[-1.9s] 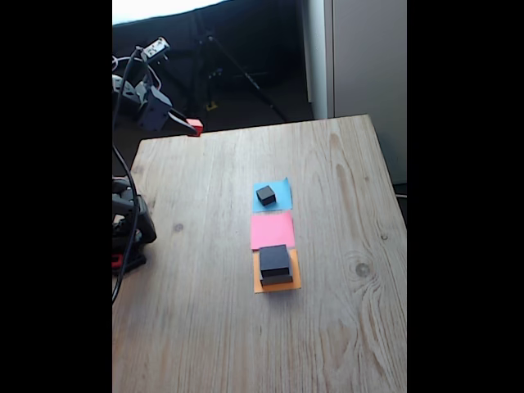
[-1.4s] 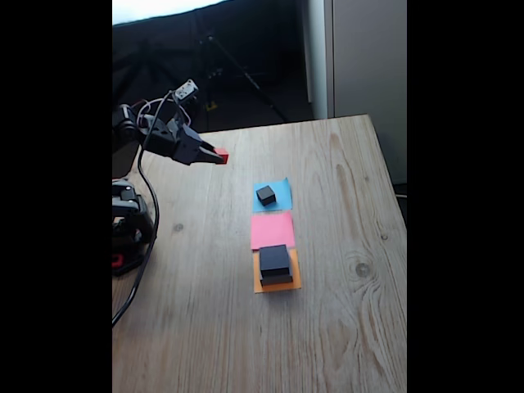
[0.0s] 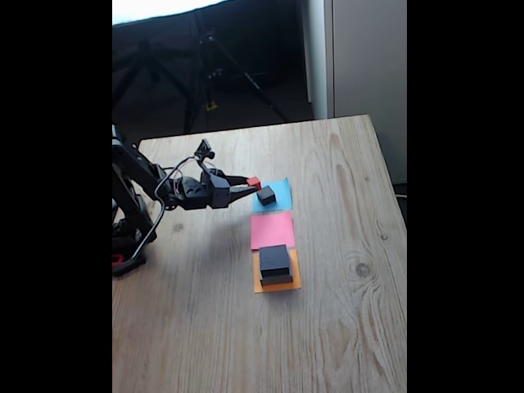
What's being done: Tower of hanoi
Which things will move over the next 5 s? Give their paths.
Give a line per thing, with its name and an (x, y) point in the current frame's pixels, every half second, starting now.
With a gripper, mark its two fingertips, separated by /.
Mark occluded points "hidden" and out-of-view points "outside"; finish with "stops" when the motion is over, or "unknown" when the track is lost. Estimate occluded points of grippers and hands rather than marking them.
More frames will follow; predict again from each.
small red cube: (254, 184) (260, 186) (264, 188) stops
black robot gripper: (257, 189)/(252, 179) (263, 190)/(258, 181) (267, 192)/(262, 183) (267, 193)/(262, 183) (267, 193)/(262, 183) (265, 188)/(259, 178) (257, 174)/(253, 167) (249, 160)/(246, 155) (235, 158)/(234, 154) (211, 173)/(212, 168) (206, 197)/(210, 182)

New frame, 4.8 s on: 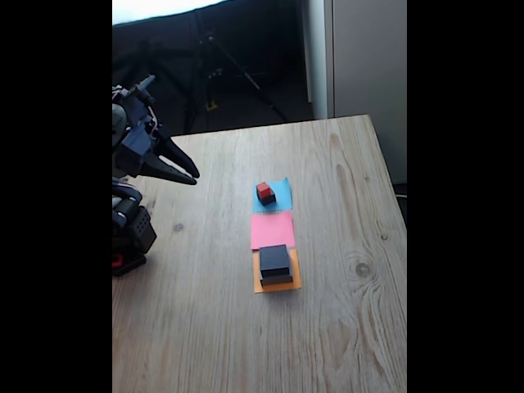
black robot gripper: (196, 183)/(199, 176) (220, 218)/(227, 190) (244, 244)/(252, 203) (259, 257)/(265, 213) (259, 265)/(267, 221) (260, 269)/(268, 225) (265, 274)/(272, 230) (267, 278)/(274, 234) stops

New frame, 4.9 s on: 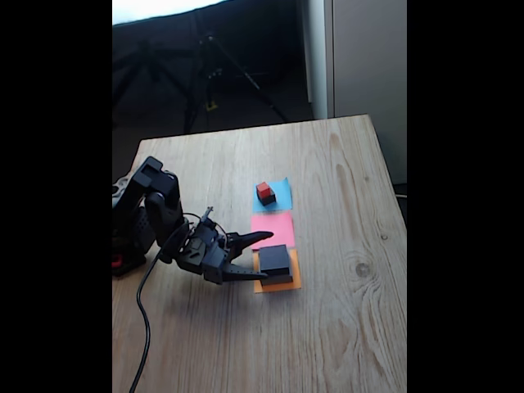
medium black square block: (274, 260) (274, 260) (274, 261) (274, 261) (272, 252) (269, 238) (274, 208) (232, 154) (219, 154) (229, 175) (245, 199)
black robot gripper: (268, 276)/(273, 234) (268, 277)/(275, 242) (268, 277)/(275, 245) (268, 275)/(273, 246) (266, 266)/(271, 238) (265, 251)/(268, 225) (270, 221)/(270, 196) (233, 165)/(229, 142) (222, 165)/(216, 142) (230, 185)/(226, 163) (245, 211)/(243, 188)

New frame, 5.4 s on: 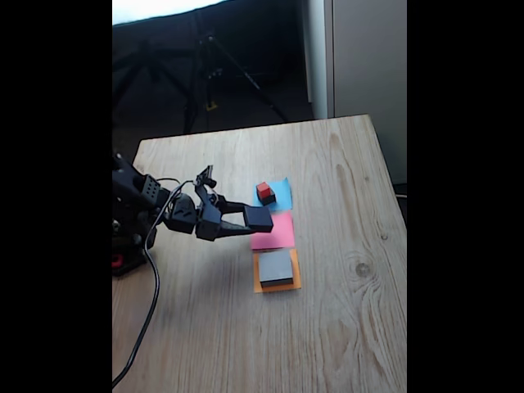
medium black square block: (259, 219) (263, 221) (266, 223) (268, 225) (271, 228) stops
black robot gripper: (257, 231)/(256, 208) (261, 233)/(260, 211) (264, 236)/(262, 213) (266, 238)/(264, 216) (269, 240)/(266, 218) (269, 240)/(266, 218) (269, 240)/(266, 218) (269, 240)/(266, 217) (267, 241)/(259, 209) (267, 229)/(257, 198) (266, 228)/(265, 220)

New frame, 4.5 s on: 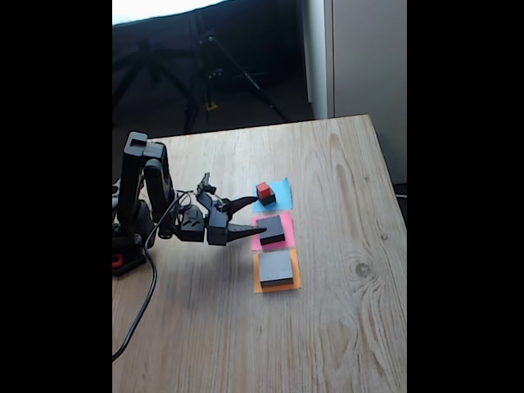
black robot gripper: (267, 229)/(257, 198) (266, 228)/(265, 220) (256, 204)/(255, 199) (224, 166)/(221, 160) (225, 166)/(218, 154) (242, 184)/(227, 163) (252, 188)/(235, 165) (258, 189)/(242, 167) (262, 193)/(246, 172) (268, 194)/(252, 173) (270, 192)/(253, 171)

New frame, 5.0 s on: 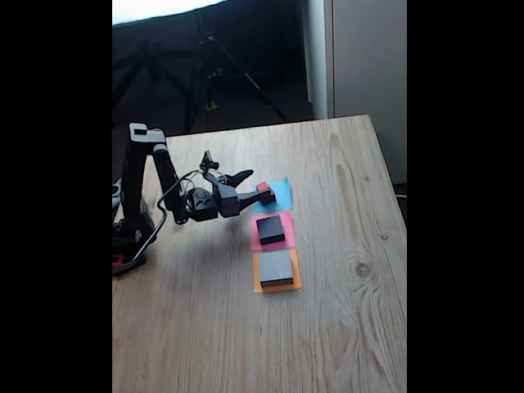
small red cube: (264, 190) (264, 190) (264, 190) (264, 191) (264, 191) (264, 187) (264, 167) (234, 126) (211, 122) (217, 168) (238, 224)
black robot gripper: (270, 192)/(253, 171) (270, 194)/(252, 174) (269, 195)/(255, 178) (268, 195)/(258, 182) (267, 196)/(261, 186) (266, 192)/(261, 183) (267, 172)/(262, 162) (235, 130)/(231, 119) (211, 127)/(208, 113) (216, 175)/(216, 158) (237, 231)/(239, 215)

